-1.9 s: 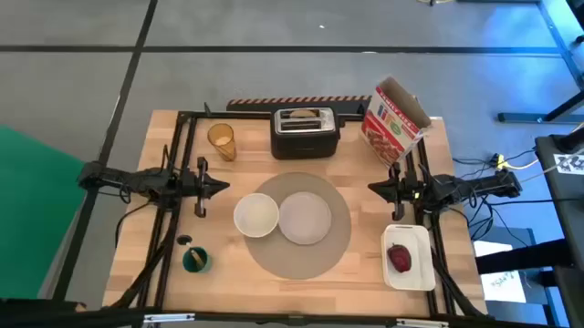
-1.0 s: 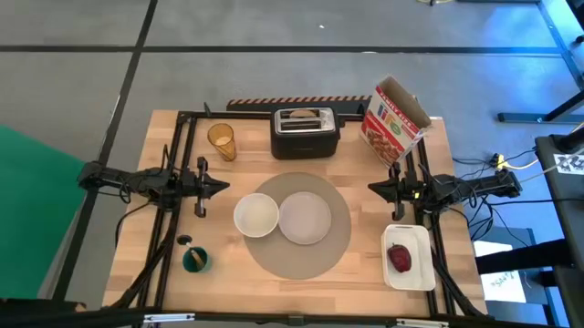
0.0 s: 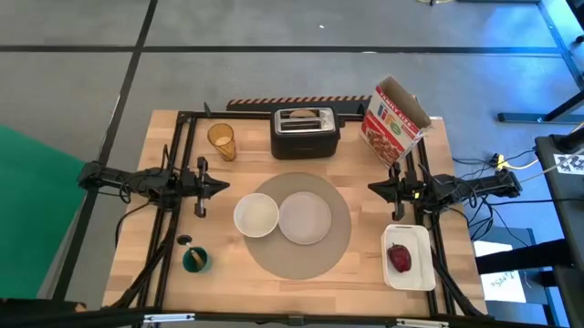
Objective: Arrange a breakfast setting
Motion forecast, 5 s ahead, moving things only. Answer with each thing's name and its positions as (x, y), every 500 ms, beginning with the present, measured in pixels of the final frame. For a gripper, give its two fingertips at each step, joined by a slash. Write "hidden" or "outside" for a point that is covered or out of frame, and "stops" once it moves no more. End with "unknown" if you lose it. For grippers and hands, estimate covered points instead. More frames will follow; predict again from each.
robot's left gripper: (230, 185)/(230, 185) (230, 185)/(230, 185) (230, 183)/(230, 183) (223, 171)/(223, 171) (221, 168)/(221, 168) (225, 148)/(226, 151) (239, 133)/(244, 141) (259, 142)/(261, 151) (276, 135)/(281, 142) (277, 142)/(283, 147) (280, 143)/(286, 149)
robot's right gripper: (368, 187)/(368, 187) (368, 187)/(368, 187) (368, 187)/(368, 187) (402, 160)/(402, 160) (405, 146)/(405, 146) (401, 136)/(401, 136) (413, 99)/(416, 97) (401, 116)/(413, 108) (397, 124)/(409, 115) (398, 133)/(410, 123) (414, 119)/(427, 112)

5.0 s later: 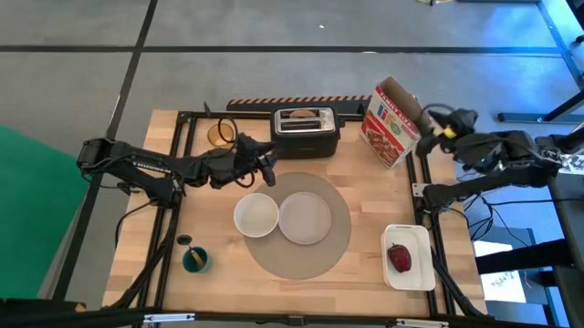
red and white cereal box: (394, 123) (394, 123) (394, 123) (394, 123) (384, 129) (365, 138) (361, 139) stops
green cup: (196, 260) (196, 260) (196, 260) (196, 260) (196, 260) (196, 260) (196, 260) (195, 259) (192, 262) (189, 265) (182, 275)
spoon with wooden handle: (192, 251) (192, 251) (192, 251) (192, 251) (192, 251) (192, 251) (192, 251) (190, 249) (191, 232) (193, 211) (193, 211)
robot's left gripper: (280, 143)/(286, 149) (282, 140)/(287, 148) (282, 133)/(287, 141) (285, 141)/(289, 150) (284, 135)/(291, 151) (284, 130)/(292, 150) (287, 142)/(295, 161) (289, 135)/(296, 154) (289, 135)/(296, 154) (297, 131)/(306, 150) (332, 136)/(337, 158)
robot's right gripper: (414, 119)/(427, 112) (408, 121)/(421, 110) (390, 113)/(402, 105) (390, 114)/(392, 113) (404, 101)/(404, 101) (411, 101)/(415, 99) (419, 135)/(430, 125) (392, 176)/(400, 166) (387, 170)/(392, 155) (383, 168)/(388, 154) (387, 174)/(392, 160)

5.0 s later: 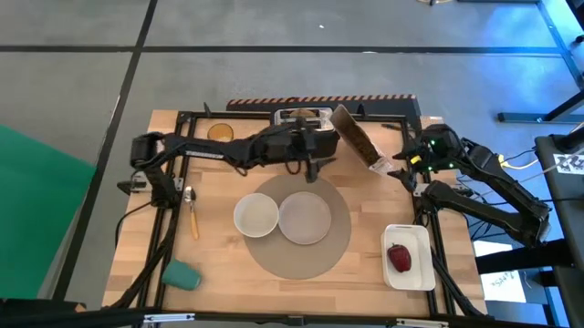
red and white cereal box: (360, 139) (360, 139) (363, 136) (364, 135) (374, 128) (378, 125) (382, 120) stops
green cup: (182, 275) (177, 287) (176, 298) stops
robot's left gripper: (332, 136)/(337, 158) (361, 120)/(367, 141) (354, 97)/(364, 115) (352, 93)/(362, 111) (353, 97)/(364, 115) (357, 102)/(367, 120) (364, 120)/(372, 139) (369, 146)/(373, 165) (366, 132)/(373, 149) (378, 153)/(378, 172) (377, 148)/(377, 167)
robot's right gripper: (387, 174)/(392, 160) (380, 169)/(386, 153) (379, 172)/(385, 155) (375, 165)/(383, 148) (375, 152)/(387, 138) (375, 149)/(389, 139) (385, 142)/(399, 134) (383, 139)/(397, 133) (382, 141)/(396, 134) (380, 141)/(394, 134) (377, 139)/(394, 131)

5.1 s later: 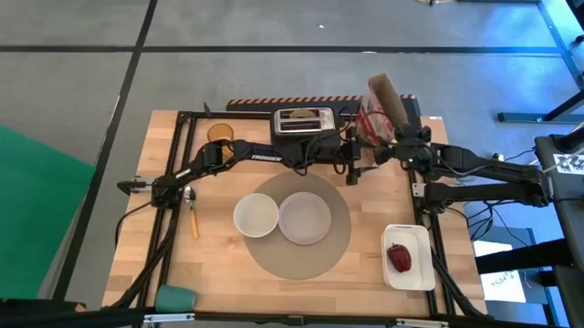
red and white cereal box: (381, 118) (388, 110) (394, 102) (393, 117) (391, 130) (384, 136) (356, 136) (323, 148) (281, 175) (268, 187) (265, 189)
robot's left gripper: (377, 149)/(377, 168) (368, 145)/(370, 164) (328, 106)/(335, 124) (339, 118)/(339, 137) (340, 121)/(340, 142) (349, 135)/(345, 157) (343, 143)/(341, 154) (253, 149)/(251, 160) (228, 168)/(224, 180) (240, 163)/(234, 173) (247, 154)/(239, 162)
robot's right gripper: (378, 136)/(396, 129) (387, 132)/(388, 131) (407, 115)/(407, 115) (415, 126)/(415, 126) (413, 131)/(413, 131) (413, 132)/(413, 132) (412, 130)/(412, 129) (438, 99)/(441, 85) (423, 104)/(427, 91) (404, 116)/(408, 104) (397, 116)/(400, 105)

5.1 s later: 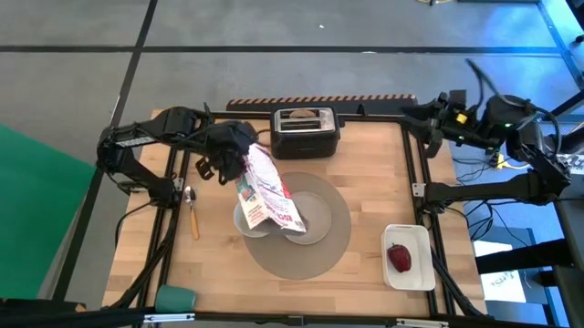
red and white cereal box: (265, 189) (257, 181) (253, 173) (251, 169) (249, 168) (247, 166) stops
robot's left gripper: (247, 153)/(239, 160) (246, 143)/(237, 149) (241, 138)/(232, 143) (241, 132)/(232, 137) (242, 134)/(233, 138) (244, 134)/(235, 137) (245, 136)/(235, 138) (247, 138)/(237, 139) stops
robot's right gripper: (392, 119)/(396, 110) (349, 145)/(355, 136) (327, 166)/(333, 154) (299, 194)/(302, 181) (276, 199)/(279, 187) (268, 201)/(272, 188) (269, 197)/(273, 186) stops

